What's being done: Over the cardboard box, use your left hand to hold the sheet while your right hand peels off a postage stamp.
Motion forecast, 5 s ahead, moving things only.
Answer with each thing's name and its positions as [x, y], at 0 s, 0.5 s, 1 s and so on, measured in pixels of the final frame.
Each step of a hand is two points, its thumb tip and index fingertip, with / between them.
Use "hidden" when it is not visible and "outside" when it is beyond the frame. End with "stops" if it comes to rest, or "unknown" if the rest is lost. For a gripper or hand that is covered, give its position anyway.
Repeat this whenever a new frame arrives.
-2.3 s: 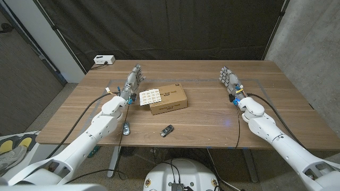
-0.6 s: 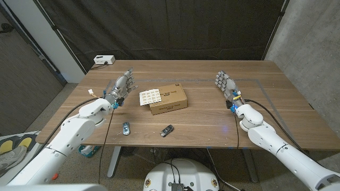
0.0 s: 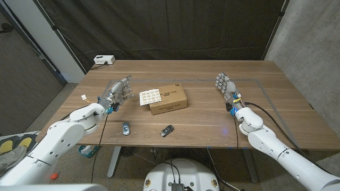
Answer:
white sheet of stamps: [150, 97] [150, 97] [150, 97] [151, 97] [152, 97] [152, 97] [154, 95] [155, 92] [158, 83] [162, 78] [165, 75]
left robot hand: [131, 76]/[129, 80] [133, 84]/[131, 88] [138, 87]/[138, 91] [142, 89]/[144, 93] [143, 91]/[147, 93] [144, 92]/[148, 93] [147, 90]/[150, 91] [149, 86]/[151, 88] [151, 79]/[154, 80] [154, 74]/[157, 76] [157, 71]/[160, 72]
right robot hand: [223, 73]/[219, 75] [224, 74]/[220, 76] [226, 74]/[222, 76] [228, 75]/[224, 76] [229, 75]/[225, 76] [230, 74]/[226, 76] [231, 74]/[227, 76] [230, 74]/[227, 74] [225, 73]/[222, 70] [216, 71]/[216, 67] [209, 68]/[210, 63]

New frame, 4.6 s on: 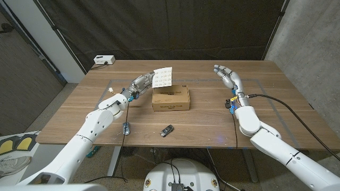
white sheet of stamps: [163, 77] [166, 74] [169, 73] [172, 69] [177, 66] [179, 66] [180, 67] [181, 67] [181, 68] [180, 68] [176, 67]
left robot hand: [155, 73]/[158, 75] [158, 70]/[161, 72] [160, 67]/[164, 70] [164, 65]/[167, 67] [168, 62]/[171, 64] [171, 62]/[173, 65] [172, 63]/[174, 65] stops
right robot hand: [215, 70]/[215, 66] [208, 68]/[209, 62] [202, 66]/[205, 60] [195, 66]/[200, 59] [190, 68]/[194, 60] [185, 69]/[189, 61] [180, 70]/[183, 62] [177, 72]/[180, 63] [177, 72]/[180, 63] [179, 72]/[182, 64] [182, 70]/[185, 65]

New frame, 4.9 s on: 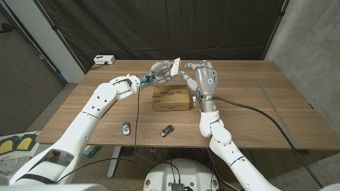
white sheet of stamps: [176, 67] [177, 67] [179, 66] [182, 64] [184, 63] stops
right robot hand: [181, 72]/[184, 65] [186, 66]/[189, 63] [186, 65]/[189, 61] [184, 65]/[189, 61] [182, 67]/[187, 62] [180, 68]/[184, 64] [180, 68]/[184, 63] [182, 66]/[185, 64] [185, 65]/[186, 64] [187, 63]/[188, 63] [190, 63]/[190, 63]

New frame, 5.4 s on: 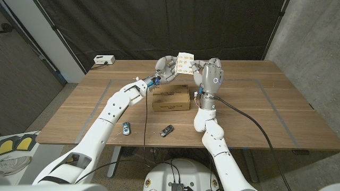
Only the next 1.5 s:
right robot hand: [192, 63]/[192, 63] [196, 62]/[196, 61] [199, 59]/[198, 58] [202, 56]/[203, 55]

